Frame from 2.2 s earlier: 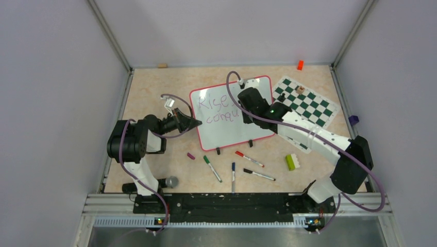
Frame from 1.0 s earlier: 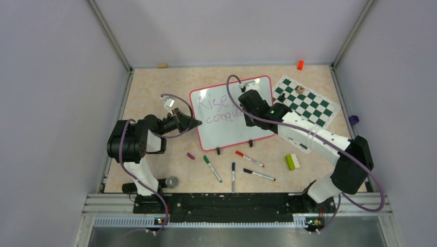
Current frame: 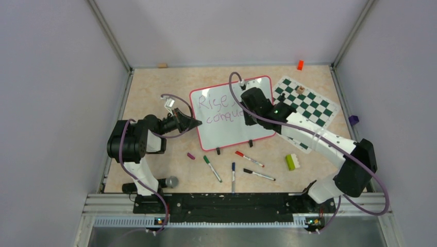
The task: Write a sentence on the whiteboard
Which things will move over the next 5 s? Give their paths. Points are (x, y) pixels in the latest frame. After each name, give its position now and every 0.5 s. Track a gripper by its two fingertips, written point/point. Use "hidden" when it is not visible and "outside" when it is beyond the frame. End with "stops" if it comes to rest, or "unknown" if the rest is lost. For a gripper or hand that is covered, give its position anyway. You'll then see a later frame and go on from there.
robot's right gripper: (247, 116)/(248, 116) (246, 117)/(247, 117) (247, 113)/(249, 113) (245, 113)/(246, 113) (244, 114)/(245, 113) (246, 118)/(248, 118) (254, 112)/(255, 111) (254, 110)/(256, 110) (256, 113)/(257, 113) (257, 117)/(258, 117) (258, 110)/(260, 110)

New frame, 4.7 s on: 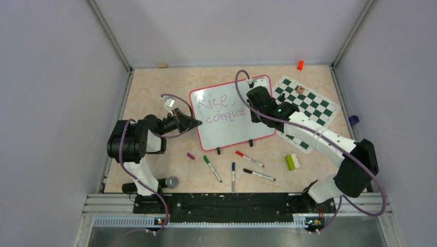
robot's right gripper: (255, 113)/(257, 113) (260, 109)/(261, 109) (266, 112)/(267, 112) (259, 120)/(260, 119) (250, 129)/(251, 128) (250, 129)/(251, 129) (249, 127)/(250, 127) (230, 132)/(231, 131) (225, 131)/(226, 130) (225, 129)/(226, 128) (223, 132)/(224, 132)

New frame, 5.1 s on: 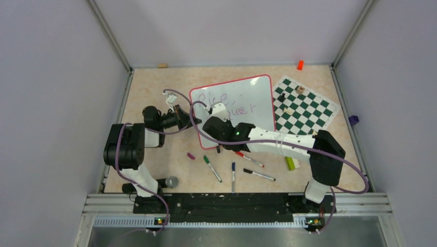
robot's right gripper: (222, 134)/(224, 133) (224, 139)/(225, 139) (222, 136)/(223, 135) (221, 133)/(223, 132) (224, 131)/(225, 130) (230, 130)/(232, 130) (225, 133)/(227, 133) (223, 132)/(224, 132) (222, 132)/(223, 131) (225, 133)/(226, 132) (229, 131)/(230, 130)

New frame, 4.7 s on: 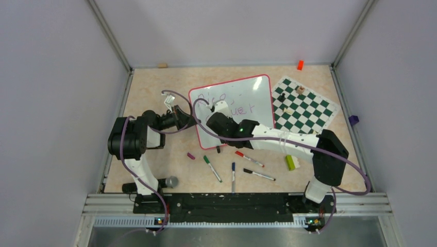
robot's right gripper: (225, 133)/(226, 132) (231, 130)/(233, 130) (230, 133)/(231, 132) (229, 135)/(230, 135) (233, 134)/(235, 133) (231, 131)/(233, 130) (228, 135)/(229, 134) (234, 139)/(235, 139) (237, 126)/(238, 126) (238, 129)/(239, 128) (240, 129)/(241, 129)

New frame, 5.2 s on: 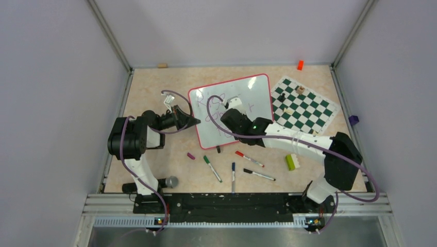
robot's right gripper: (239, 129)/(240, 129) (241, 138)/(242, 137) (240, 129)/(241, 128) (245, 134)/(246, 134) (247, 125)/(248, 125) (247, 124)/(248, 124) (250, 134)/(251, 133) (247, 127)/(248, 126) (250, 124)/(251, 124) (254, 121)/(255, 121) (257, 122)/(258, 121)

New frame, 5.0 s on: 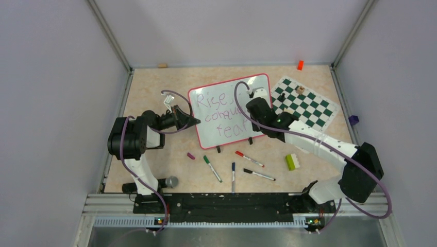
robot's left gripper: (200, 120)/(200, 120) (200, 120)/(200, 120) (200, 120)/(200, 120) (200, 120)/(200, 120) (200, 120)/(200, 120) (198, 119)/(201, 125) (195, 120)/(199, 129) (171, 122)/(186, 125) (161, 141)/(172, 131) (163, 151)/(169, 138) (175, 165)/(181, 155)
robot's right gripper: (257, 122)/(258, 121) (253, 124)/(254, 124) (257, 130)/(258, 129) (254, 132)/(255, 131) (265, 133)/(267, 133) (266, 133)/(267, 133) (267, 132)/(268, 132) (269, 133)/(270, 132) stops

